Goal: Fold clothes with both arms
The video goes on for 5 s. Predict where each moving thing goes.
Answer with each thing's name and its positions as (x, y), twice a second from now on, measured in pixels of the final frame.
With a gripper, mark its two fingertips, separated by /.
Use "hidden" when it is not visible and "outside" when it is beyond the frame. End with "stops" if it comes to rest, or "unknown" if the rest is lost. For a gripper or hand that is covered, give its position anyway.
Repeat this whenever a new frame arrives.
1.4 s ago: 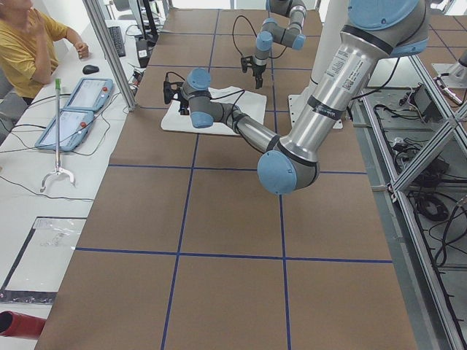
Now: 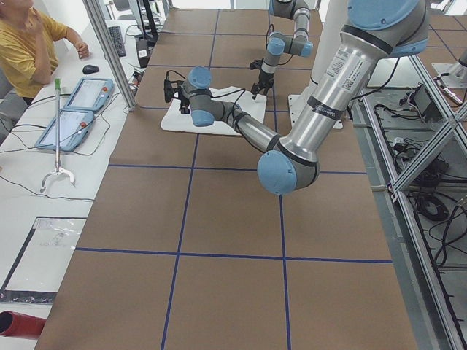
white cloth garment: (217, 111) (217, 111) (217, 111) (217, 111) (217, 110) (217, 110) (217, 109) (217, 109) (224, 109) (230, 108) (235, 108)
robot's left gripper: (181, 110)/(180, 99) (181, 111)/(180, 100) (182, 113)/(181, 102) (211, 114)/(209, 104) (248, 128)/(244, 118) (258, 135)/(255, 126) (262, 133)/(260, 129) (262, 129)/(262, 128) (269, 115)/(268, 115) (279, 88)/(279, 88) (262, 82)/(262, 81)
robot's right gripper: (254, 99)/(264, 95) (258, 100)/(262, 98) (259, 97)/(260, 96) (259, 91)/(260, 91) (259, 91)/(260, 91) (259, 91)/(260, 90) (259, 91)/(260, 90) (259, 90)/(260, 90) (262, 86)/(263, 86) (268, 70)/(268, 70) (250, 66)/(251, 66)

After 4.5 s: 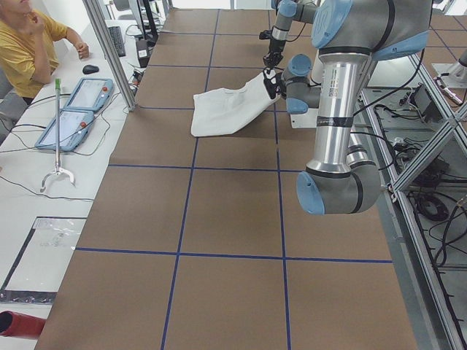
robot's left gripper: (279, 89)/(279, 89) (264, 81)/(264, 81) (236, 98)/(236, 97) (200, 119)/(200, 115) (180, 129)/(180, 119) (165, 137)/(168, 127) (142, 152)/(148, 142) (117, 171)/(127, 160) (89, 186)/(101, 174) (69, 193)/(83, 179) (62, 195)/(85, 173)
robot's right gripper: (268, 71)/(269, 71) (252, 66)/(252, 66) (226, 76)/(227, 76) (194, 85)/(201, 83) (182, 72)/(192, 67) (182, 43)/(189, 38) (186, 12)/(190, 6) outside outside outside outside

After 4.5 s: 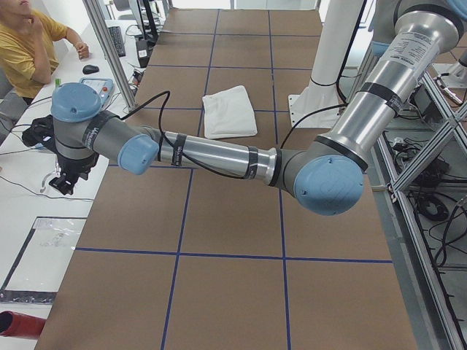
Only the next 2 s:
robot's left gripper: (70, 193)/(84, 179) (62, 195)/(85, 174) (64, 196)/(88, 174) (81, 203)/(103, 180) (93, 204)/(113, 181)

